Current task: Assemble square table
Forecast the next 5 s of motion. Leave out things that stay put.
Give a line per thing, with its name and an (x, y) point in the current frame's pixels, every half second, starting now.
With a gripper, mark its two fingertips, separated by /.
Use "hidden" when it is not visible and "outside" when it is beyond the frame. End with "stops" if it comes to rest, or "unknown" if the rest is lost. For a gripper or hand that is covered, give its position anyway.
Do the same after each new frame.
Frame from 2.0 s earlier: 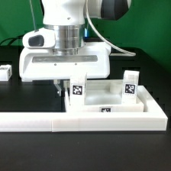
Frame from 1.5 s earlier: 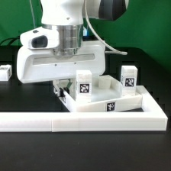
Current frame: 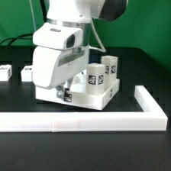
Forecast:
white square tabletop with two legs: (79, 87) (94, 91) (92, 92) (90, 93) (90, 94) (96, 94) (89, 93) (79, 91) (75, 92) (70, 93) (64, 94)
gripper: (63, 96)/(64, 96) (80, 103)/(81, 102) (78, 103)/(79, 102) (89, 105)/(88, 104) (87, 106)/(87, 105) (99, 106)/(98, 105) (94, 106)/(93, 105) (98, 105)/(96, 104) (98, 106)/(96, 105) (97, 107)/(95, 106) (97, 105)/(95, 105)

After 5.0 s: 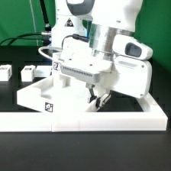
white square tabletop with two legs: (64, 94) (59, 96) (64, 96) (66, 96) (69, 96) (70, 97) (71, 97) (77, 97) (91, 96) (100, 96) (100, 96)
gripper: (97, 105)/(95, 105) (92, 105)/(89, 105) (99, 105)/(97, 104) (98, 105)/(96, 104) (109, 104)/(106, 103) (107, 104)/(104, 103) (107, 104)/(104, 103) (113, 103)/(110, 103) (127, 102)/(125, 102) (135, 101)/(133, 101) (147, 88)/(121, 85)

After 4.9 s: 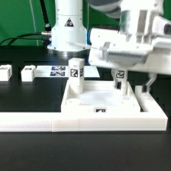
white square tabletop with two legs: (100, 96) (100, 96) (100, 96) (100, 96) (100, 96) (99, 96) (98, 95) (96, 95) stops
gripper: (140, 95)/(122, 93) (150, 62)/(119, 60) (145, 62)/(113, 61) (104, 67)/(76, 68) (101, 67)/(79, 69) (72, 66)/(68, 71) (61, 67)/(65, 72) (31, 64)/(48, 69) (15, 63)/(40, 67) (10, 65)/(38, 68) (11, 65)/(38, 66)

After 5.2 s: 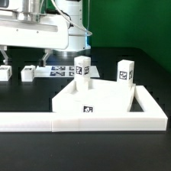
gripper: (11, 65)/(38, 67) (14, 65)/(40, 65) (14, 65)/(40, 65) (12, 66)/(36, 66) (10, 67)/(34, 66) (15, 67)/(39, 66) (16, 67)/(39, 66) (13, 73)/(35, 73) (15, 73)/(37, 73) (15, 70)/(37, 70) (21, 73)/(33, 73)

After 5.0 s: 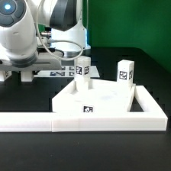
white table leg with tags: (28, 73) (30, 72) (36, 57) (35, 58) (36, 58) (31, 59) (41, 62) (59, 63) (72, 65) (79, 68) (87, 71)
gripper: (21, 73)/(33, 73) (26, 73)/(35, 72) (30, 57)/(41, 55) (29, 56)/(40, 54) (30, 59)/(42, 58) (24, 59)/(37, 57) (32, 62)/(45, 61) (55, 62)/(69, 61) (59, 63)/(73, 62) (81, 69)/(96, 69) (79, 67)/(94, 67)

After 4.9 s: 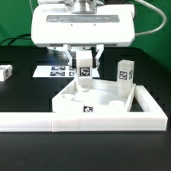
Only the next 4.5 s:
white table leg with tags: (84, 70) (99, 73) (112, 75) (117, 79) (118, 82) (119, 83) (119, 83) (119, 84) (120, 85) (121, 86)
gripper: (76, 67)/(91, 67) (97, 68)/(112, 68) (100, 71)/(115, 71) (106, 78)/(120, 78) (109, 79)/(123, 79) (110, 80)/(124, 80) (110, 80)/(124, 80) (111, 81)/(125, 80) (111, 83)/(125, 83) (114, 85)/(128, 84)

